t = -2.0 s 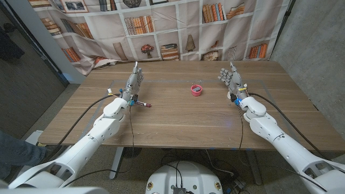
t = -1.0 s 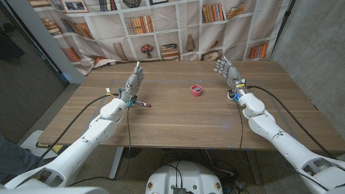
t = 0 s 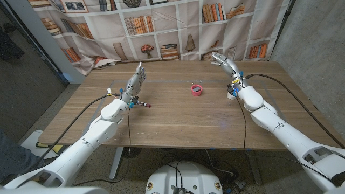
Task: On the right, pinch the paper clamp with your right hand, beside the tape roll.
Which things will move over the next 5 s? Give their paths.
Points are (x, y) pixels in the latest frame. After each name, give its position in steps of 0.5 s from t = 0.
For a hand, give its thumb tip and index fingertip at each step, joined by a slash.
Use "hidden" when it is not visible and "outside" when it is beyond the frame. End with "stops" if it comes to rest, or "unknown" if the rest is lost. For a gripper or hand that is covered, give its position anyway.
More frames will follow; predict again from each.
left robot hand: (141, 63)/(143, 68) (140, 64)/(143, 70) (140, 65)/(143, 71) (141, 67)/(144, 72) (142, 68)/(144, 73) (141, 69)/(144, 75) (141, 71)/(143, 76) (140, 72)/(143, 78) (141, 74)/(144, 79) stops
right robot hand: (213, 56)/(212, 53) (205, 58)/(207, 52) (202, 61)/(204, 52) (201, 65)/(203, 54) (199, 70)/(202, 56) (200, 74)/(199, 59) (201, 79)/(197, 62) (201, 84)/(195, 65) (203, 86)/(194, 69) (204, 89)/(193, 73) (204, 91)/(192, 76)

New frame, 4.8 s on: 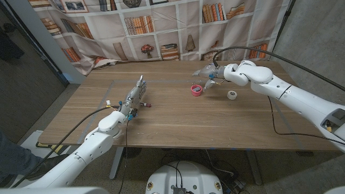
right robot hand: (204, 91)/(192, 75) (203, 92)/(191, 77) (203, 92)/(190, 79) (202, 92)/(190, 80) (201, 91)/(190, 81) (199, 90)/(189, 81) (198, 90)/(189, 81) (199, 90)/(191, 83) (200, 91)/(194, 83) stops

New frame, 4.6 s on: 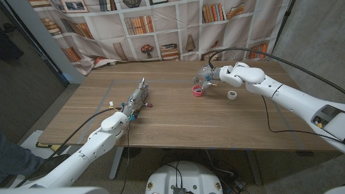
grey paper clamp: (198, 90) (198, 90) (198, 90) (198, 89) (197, 88) (197, 87) (197, 86) (197, 85) (198, 84) stops
right robot hand: (200, 90)/(195, 85) (200, 89)/(196, 84) (200, 89)/(196, 84) (200, 88)/(197, 84) (200, 87)/(198, 84) (200, 86)/(198, 83) (200, 85)/(198, 82) (200, 83)/(198, 80) (201, 82)/(198, 79) stops

